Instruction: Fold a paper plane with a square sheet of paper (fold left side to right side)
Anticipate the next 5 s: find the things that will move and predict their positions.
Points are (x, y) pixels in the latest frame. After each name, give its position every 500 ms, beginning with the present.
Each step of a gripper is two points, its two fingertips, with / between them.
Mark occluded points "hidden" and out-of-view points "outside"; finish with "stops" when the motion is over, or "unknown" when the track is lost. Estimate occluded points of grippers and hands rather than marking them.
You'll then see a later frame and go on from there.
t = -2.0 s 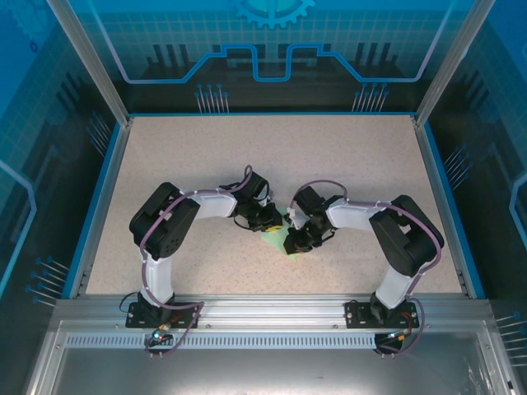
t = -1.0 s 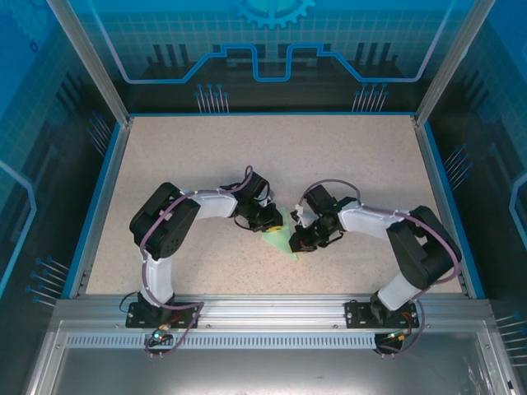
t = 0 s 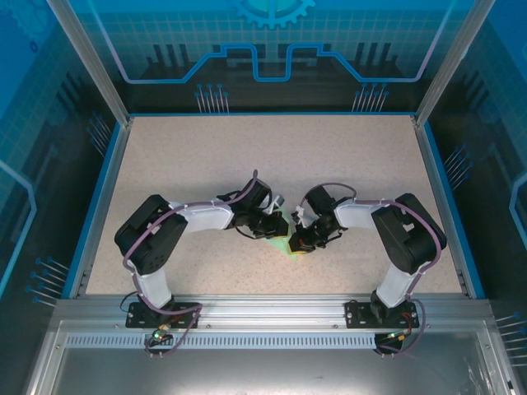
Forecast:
light green folded paper: (278, 230) (278, 230) (278, 230) (278, 230) (278, 230) (278, 230) (279, 230) (280, 230) (284, 216) (289, 202) (291, 198)
robot's left gripper: (287, 235)/(288, 235) (286, 242)/(287, 242) (283, 236)/(284, 236) (268, 218)/(270, 218) (259, 205)/(261, 204) (249, 196)/(257, 193) (262, 225)/(272, 221) (272, 223)/(281, 220) (285, 209)/(285, 209) (286, 185)/(286, 185) (290, 185)/(290, 185)
robot's right gripper: (291, 252)/(291, 252) (291, 252)/(291, 252) (291, 253)/(291, 253) (292, 252)/(292, 252) (292, 251)/(292, 251) (291, 237)/(297, 237) (304, 226)/(318, 224) (308, 231)/(325, 228) (313, 227)/(324, 229) (310, 219)/(314, 220) (297, 212)/(298, 212)

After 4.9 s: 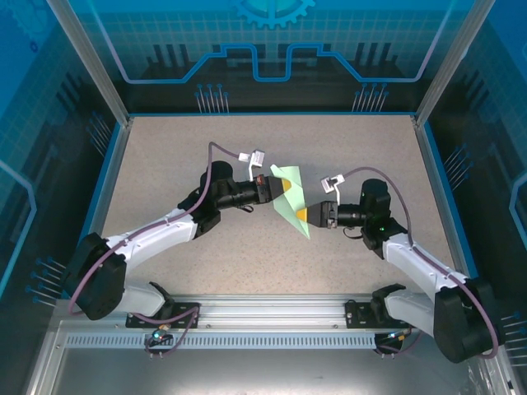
light green folded paper: (291, 198) (293, 199) (303, 209) (291, 219) (295, 226) (297, 230) (294, 228) (292, 225) (292, 228) (294, 231) (295, 233)
robot's left gripper: (290, 185)/(290, 185) (286, 188)/(292, 187) (239, 191)/(256, 189) (214, 200)/(235, 196) (219, 206)/(241, 201) (256, 220)/(275, 214) (283, 222)/(296, 217) (288, 220)/(289, 220) (287, 222)/(287, 222) (289, 223)/(289, 223) (280, 225)/(289, 228)
robot's right gripper: (297, 214)/(299, 214) (301, 212)/(301, 212) (309, 221)/(309, 221) (306, 227)/(307, 225) (291, 249)/(303, 234) (302, 235)/(328, 222) (320, 233)/(346, 226) (313, 235)/(337, 229) (305, 216)/(313, 216) (302, 212)/(305, 212) (305, 215)/(305, 215)

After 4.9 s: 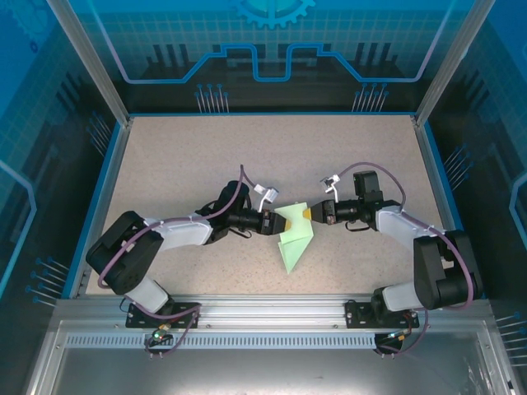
robot's left gripper: (286, 225)/(290, 226) (273, 231)/(288, 240) (291, 250)/(308, 261) (289, 250)/(302, 258) (290, 252)/(297, 257) (295, 255)/(296, 256) (300, 251)/(300, 251) (301, 246)/(301, 246) (299, 240)/(299, 240) (299, 237)/(299, 237) (294, 238)/(294, 238)
robot's right gripper: (304, 214)/(304, 214) (309, 220)/(309, 220) (309, 219)/(309, 219) (306, 222)/(306, 222) (304, 222)/(305, 222) (302, 216)/(309, 219) (320, 207)/(336, 211) (321, 231)/(333, 234) (309, 234)/(320, 235) (304, 233)/(313, 234) (300, 227)/(309, 230)

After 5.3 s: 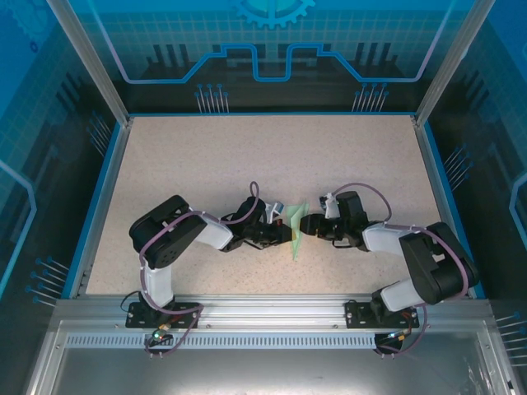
robot's left gripper: (294, 238)/(294, 238) (294, 238)/(294, 238) (292, 238)/(295, 236) (284, 228)/(290, 226) (289, 227)/(292, 225) stops
robot's right gripper: (299, 225)/(308, 228) (296, 223)/(304, 226) (296, 223)/(304, 226) (296, 223)/(304, 226) (296, 223)/(304, 226) (295, 223)/(306, 226) (291, 213)/(306, 218) (290, 213)/(305, 218) (289, 213)/(305, 218) (289, 213)/(305, 218) (296, 209)/(302, 211)

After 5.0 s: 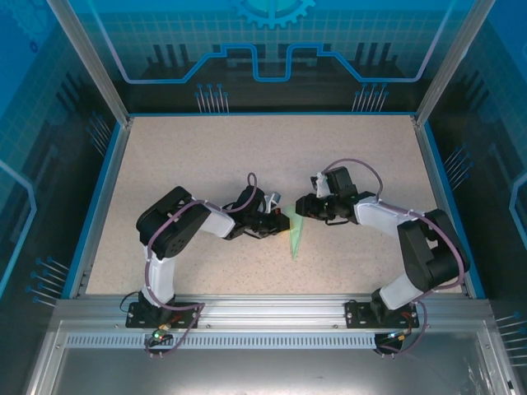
robot's left gripper: (291, 227)/(291, 227) (291, 227)/(291, 227) (291, 227)/(291, 227) (288, 227)/(290, 227) (291, 229)/(295, 228) (299, 243)/(303, 242) (299, 248)/(303, 247) (296, 250)/(300, 249) stops
robot's right gripper: (296, 210)/(302, 211) (296, 217)/(300, 218) (296, 219)/(300, 220) (296, 220)/(300, 221) (296, 220)/(300, 221) (296, 220)/(300, 221) (296, 220)/(300, 221) (296, 220)/(300, 221) (298, 221)/(302, 222) (301, 225)/(305, 226) (294, 229)/(297, 230)

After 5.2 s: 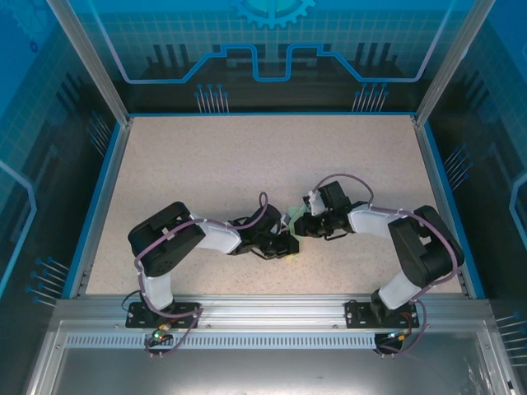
light green folded paper: (295, 226) (297, 224) (302, 215) (304, 210) (299, 220) stops
robot's left gripper: (296, 253)/(299, 252) (296, 253)/(299, 252) (296, 253)/(298, 252) (292, 254)/(295, 253) (297, 243)/(300, 242) stops
robot's right gripper: (294, 231)/(297, 232) (294, 232)/(297, 232) (300, 218)/(304, 219) (304, 212)/(307, 212) (296, 226)/(300, 226) (296, 226)/(300, 227) (300, 224)/(303, 225) (302, 217)/(305, 217) (304, 213)/(307, 213) (306, 207)/(309, 208) (307, 203)/(310, 204)

